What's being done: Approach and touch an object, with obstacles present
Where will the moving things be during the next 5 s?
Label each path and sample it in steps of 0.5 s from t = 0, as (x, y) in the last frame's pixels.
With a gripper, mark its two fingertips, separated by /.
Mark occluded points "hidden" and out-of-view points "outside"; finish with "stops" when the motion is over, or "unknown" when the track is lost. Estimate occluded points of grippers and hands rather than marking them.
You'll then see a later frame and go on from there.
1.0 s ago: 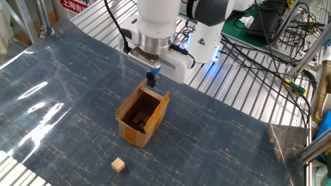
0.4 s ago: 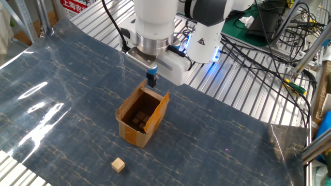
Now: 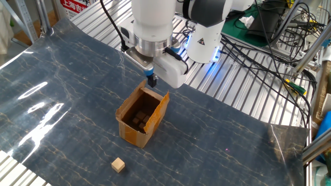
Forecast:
gripper: (151, 85)/(151, 85) (148, 88)/(148, 88) (140, 94)/(140, 94) (139, 97)/(139, 97) (138, 97)/(138, 97) (138, 97)/(138, 97) (139, 97)/(139, 97) (136, 99)/(136, 99) (126, 107)/(126, 107) (117, 119)/(117, 119) (114, 133)/(114, 133)

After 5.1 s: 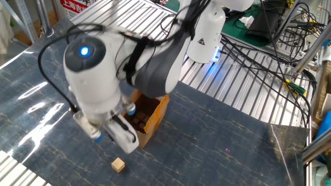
gripper: (113, 139)/(113, 139) (111, 143)/(111, 143) (110, 146)/(110, 146) (108, 152)/(108, 152) (108, 152)/(108, 152) (110, 154)/(110, 154) (112, 157)/(112, 157) (114, 159)/(114, 159) (116, 161)/(116, 161) (117, 160)/(117, 160) (116, 154)/(116, 154)

